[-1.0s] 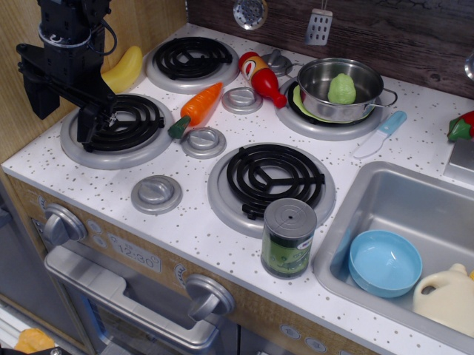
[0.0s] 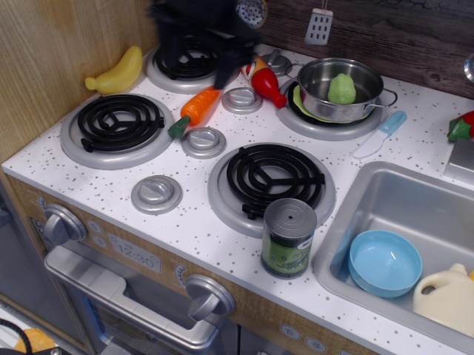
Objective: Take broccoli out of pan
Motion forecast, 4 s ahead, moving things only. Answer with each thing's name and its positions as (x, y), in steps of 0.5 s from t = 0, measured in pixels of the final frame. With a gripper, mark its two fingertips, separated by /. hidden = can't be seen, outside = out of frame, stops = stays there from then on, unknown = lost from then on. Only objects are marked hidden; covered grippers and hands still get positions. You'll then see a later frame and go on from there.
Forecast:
green toy broccoli: (341, 89) (341, 89) (341, 89) (341, 89) (339, 91) (331, 89) (306, 69) (269, 75) (251, 103)
black robot gripper: (170, 67)/(219, 87) (254, 45)/(299, 64) (301, 56)/(344, 73) (323, 74)/(366, 91) (321, 85)/(361, 101) (312, 88)/(348, 103) (286, 70)/(318, 88) (251, 76)/(280, 96) (232, 105)/(263, 123)

